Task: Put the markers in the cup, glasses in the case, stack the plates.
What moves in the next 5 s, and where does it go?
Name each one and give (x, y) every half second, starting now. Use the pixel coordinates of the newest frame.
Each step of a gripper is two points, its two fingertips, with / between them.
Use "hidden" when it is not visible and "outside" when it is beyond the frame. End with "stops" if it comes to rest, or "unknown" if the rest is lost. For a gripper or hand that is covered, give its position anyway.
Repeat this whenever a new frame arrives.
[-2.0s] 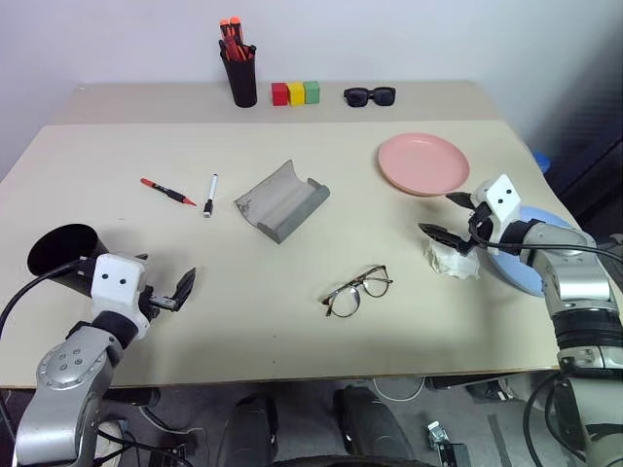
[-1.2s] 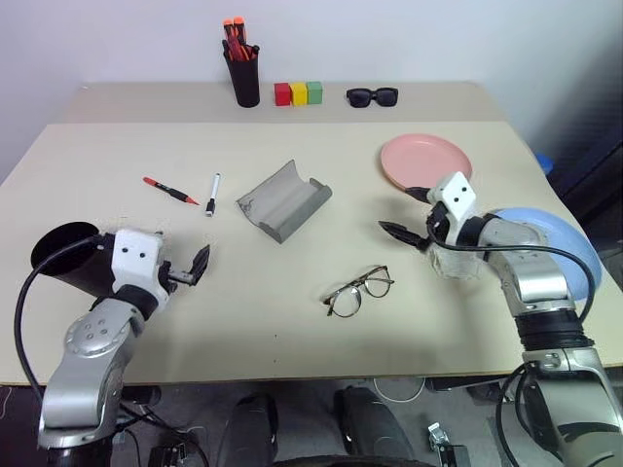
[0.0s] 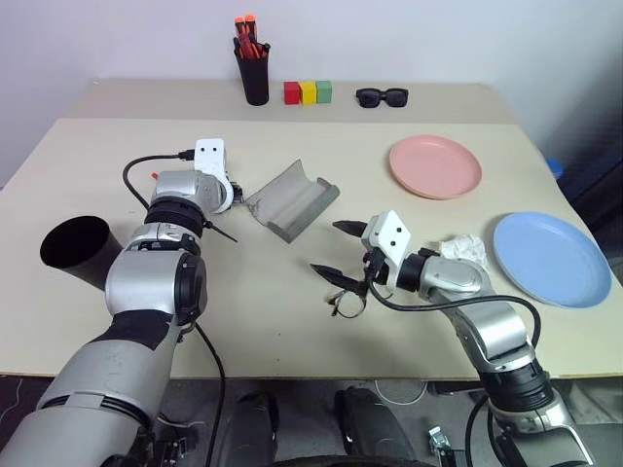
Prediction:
white marker with black cap: hidden hidden (21, 124) (27, 161) hidden hidden hidden hidden hidden hidden hidden
red and black marker: (177, 189) hidden (185, 184) (185, 184) (185, 184) (185, 184) (185, 184) hidden hidden (72, 98) (30, 159)
left gripper: (207, 195)/(232, 195) (201, 125)/(209, 125) (52, 134)/(63, 132) (24, 187)/(51, 179) (20, 172)/(80, 157) (86, 140)/(144, 130) (171, 176)/(199, 172) (180, 182)/(194, 180) (166, 153)/(175, 152) (83, 134)/(93, 132) (46, 194)/(59, 190)
right gripper: (310, 264)/(332, 224) (313, 247)/(339, 211) (287, 244)/(313, 209) (275, 248)/(299, 211) (275, 244)/(299, 208) (273, 233)/(305, 203) (274, 224)/(314, 199) (285, 231)/(318, 201) (287, 235)/(316, 201) (277, 240)/(299, 200) (263, 258)/(281, 212)

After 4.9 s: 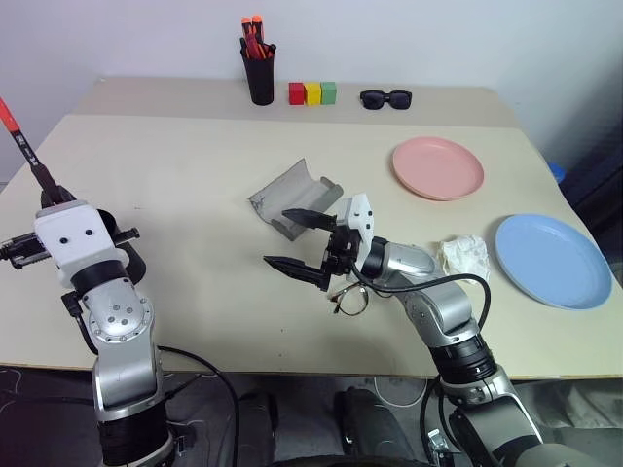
red and black marker: (29, 154) (32, 180) (75, 216) (103, 236) stops
gray glasses case: (295, 200) (295, 200) (295, 200) (295, 200) (295, 200) (296, 201) (302, 211) (309, 242) (311, 251) stops
left gripper: (45, 190)/(58, 186) (49, 212)/(62, 208) (35, 221)/(72, 209) (64, 212)/(116, 200) (235, 175)/(281, 187) (293, 208)/(323, 225) (308, 228)/(313, 233) (296, 257)/(299, 268) (294, 258)/(299, 283) (277, 257)/(287, 280) (265, 264)/(280, 286)
right gripper: (263, 258)/(281, 212) (262, 256)/(281, 211) (262, 256)/(281, 211) (274, 249)/(294, 205) (333, 230)/(356, 191) (378, 250)/(403, 212) (380, 265)/(405, 227) (376, 278)/(396, 236) (373, 284)/(388, 237) (373, 289)/(380, 242) (371, 294)/(372, 247)

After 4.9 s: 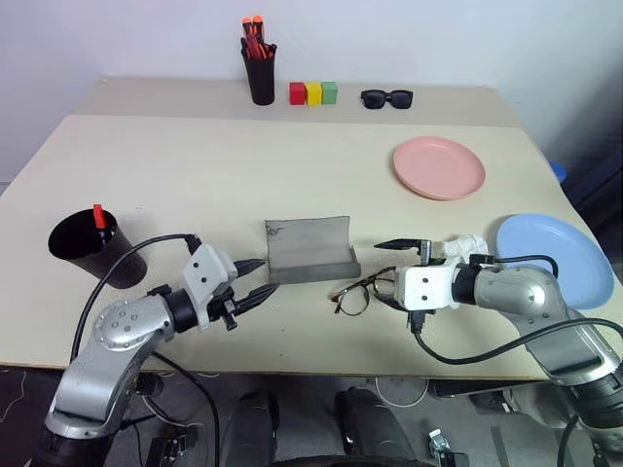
round-framed eyeglasses: (367, 291) (367, 291) (365, 285) (365, 286) (315, 235) (315, 241) (320, 254) (309, 248) (308, 247) (310, 246) hidden
left gripper: (266, 262)/(280, 283) (262, 275)/(276, 297) (262, 275)/(277, 297) (260, 274)/(275, 296) (223, 274)/(242, 290) (211, 273)/(231, 289) (210, 267)/(230, 282) (212, 247)/(229, 259) (249, 228)/(259, 236) (295, 208)/(298, 213) (297, 239)/(300, 244)
right gripper: (372, 293)/(374, 246) (369, 298)/(367, 251) (362, 278)/(363, 272) (363, 279)/(364, 273) (317, 226)/(318, 220) (316, 237)/(317, 231) (320, 257)/(323, 242) (314, 259)/(325, 220) (342, 269)/(362, 228) (380, 281)/(408, 242) (377, 272)/(405, 235)

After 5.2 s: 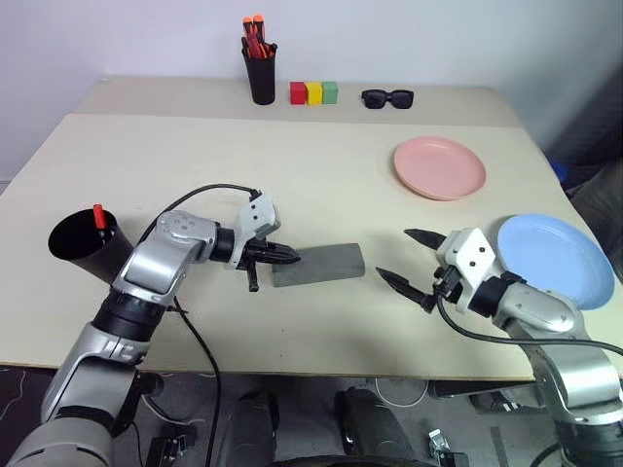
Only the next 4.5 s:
pink plate: (439, 167) (439, 167) (436, 166) (488, 164) (541, 208) (548, 249) (549, 256) stops
crumpled white tissue: (464, 258) (464, 258) (464, 258) (464, 258) (461, 256) (459, 256) (459, 255) (477, 257) (506, 259) (535, 262)
left gripper: (297, 254)/(301, 259) (295, 221)/(298, 225) (277, 230)/(280, 233) (302, 235)/(305, 239) (325, 240)/(328, 244) (327, 242)/(330, 247) (321, 248)/(324, 253) (300, 243)/(303, 247) (269, 232)/(272, 236) (237, 222)/(240, 226)
right gripper: (376, 268)/(404, 231) (414, 209)/(432, 179) (431, 197)/(437, 186) (479, 209)/(484, 197) (526, 254)/(532, 240) (489, 266)/(511, 234) (446, 264)/(467, 236) (447, 249)/(465, 231) (453, 230)/(481, 205) (459, 211)/(497, 180)

